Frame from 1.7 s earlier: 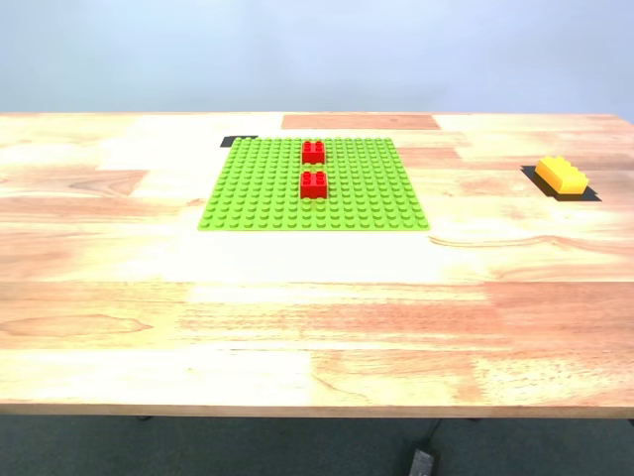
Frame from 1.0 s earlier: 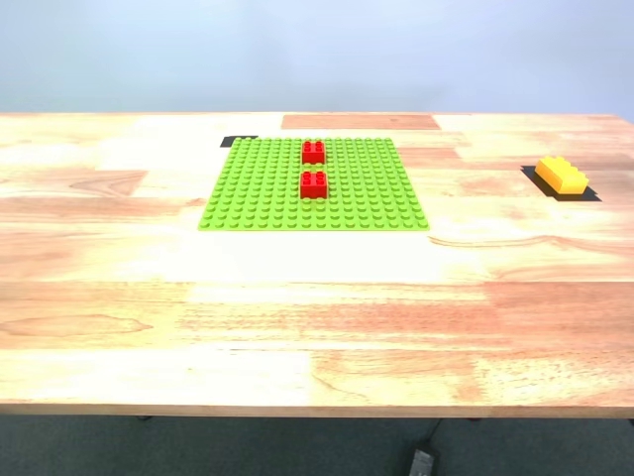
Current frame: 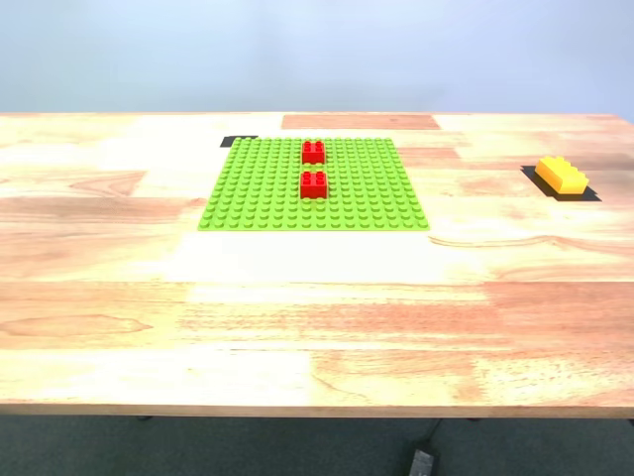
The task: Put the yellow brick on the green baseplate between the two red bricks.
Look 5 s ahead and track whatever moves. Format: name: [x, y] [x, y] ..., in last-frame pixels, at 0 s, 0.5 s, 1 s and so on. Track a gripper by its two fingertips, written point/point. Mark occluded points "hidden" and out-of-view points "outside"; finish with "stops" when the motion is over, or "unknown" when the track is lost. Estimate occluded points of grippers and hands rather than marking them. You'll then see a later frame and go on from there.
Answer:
yellow brick: [562, 176] [562, 176] [562, 176] [560, 176] [556, 176] [502, 131] [449, 87] [391, 79] [326, 124] [309, 152] [312, 163]
right gripper: outside outside [549, 145]/[597, 148] [536, 171]/[580, 172] [530, 176]/[563, 170] [480, 135]/[504, 127] [430, 95]/[445, 85] [376, 89]/[383, 77] [314, 137]/[316, 122] [299, 166]/[301, 149] [302, 176]/[304, 159]

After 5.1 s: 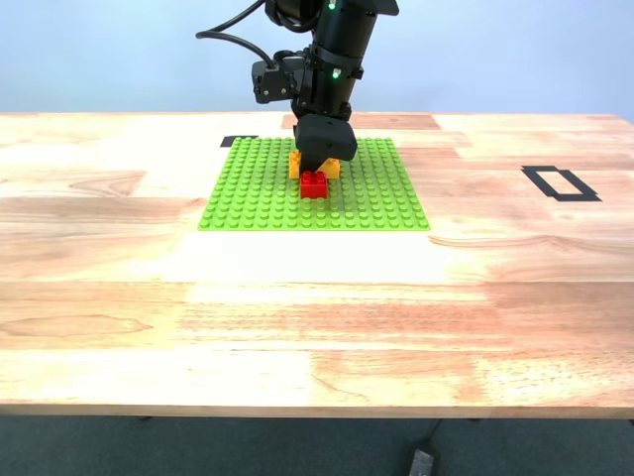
right gripper: [304, 178]/[305, 161] [306, 173]/[307, 156] [302, 174]/[304, 157] [299, 175]/[301, 158] [300, 174]/[302, 156] [301, 169]/[302, 148] [304, 159]/[305, 145] [310, 159]/[311, 150] [311, 162]/[312, 157] [311, 163]/[312, 158] [361, 61]/[364, 58]

